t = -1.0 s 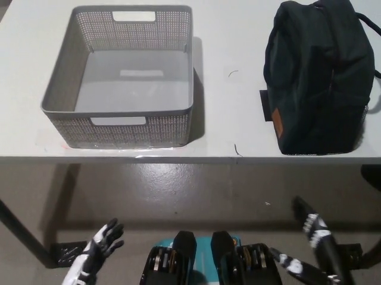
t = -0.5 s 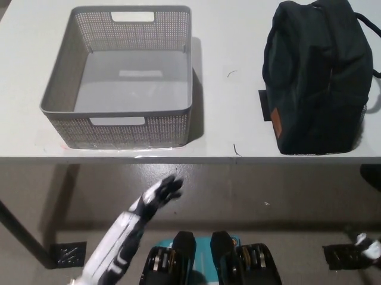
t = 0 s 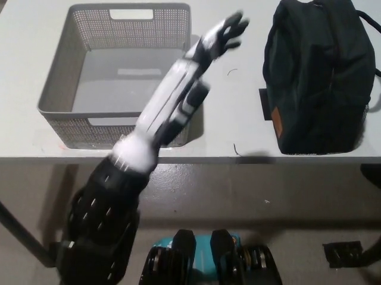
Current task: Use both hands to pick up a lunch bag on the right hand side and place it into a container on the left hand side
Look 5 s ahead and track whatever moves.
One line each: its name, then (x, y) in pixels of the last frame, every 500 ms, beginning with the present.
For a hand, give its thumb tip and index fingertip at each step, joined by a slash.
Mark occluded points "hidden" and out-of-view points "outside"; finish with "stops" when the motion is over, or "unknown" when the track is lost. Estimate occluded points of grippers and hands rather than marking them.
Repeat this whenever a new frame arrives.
dark lunch bag: (319, 76) (319, 76) (319, 76) (319, 76) (319, 76) (319, 76) (322, 74) (307, 66) (313, 66) (329, 46) (321, 9)
left hand: (204, 85)/(240, 13) (234, 43)/(244, 9) (255, 25)/(265, 0) (252, 0)/(268, 0) (269, 0)/(279, 3) (258, 30)/(258, 48) (243, 59)/(240, 77) (276, 65)/(273, 75) (288, 65)/(282, 73) (310, 35)/(304, 43) outside
right hand: outside outside outside (377, 70)/(380, 33) (354, 72)/(380, 45) (346, 78)/(374, 52) (365, 71)/(378, 59) (333, 66)/(349, 59) (332, 69)/(357, 59) (340, 40)/(375, 36) (350, 0)/(378, 0)

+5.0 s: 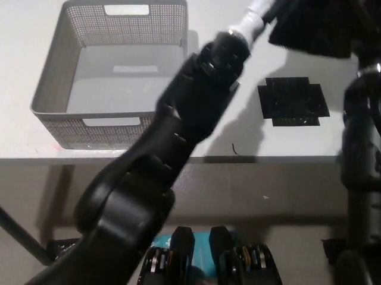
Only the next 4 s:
dark lunch bag: (321, 9) (219, 3) (107, 5) (82, 18) (132, 42) (128, 44) stops
left hand: outside outside outside (15, 0)/(29, 5) (14, 26)/(32, 35) outside (58, 132)/(85, 105) (68, 177)/(98, 147) (91, 229)/(117, 201)
right hand: (350, 0)/(378, 0) outside outside (46, 2)/(92, 0) (162, 43)/(182, 2) (233, 64)/(252, 17) (265, 109)/(293, 46) (266, 181)/(294, 125) (251, 232)/(274, 192)

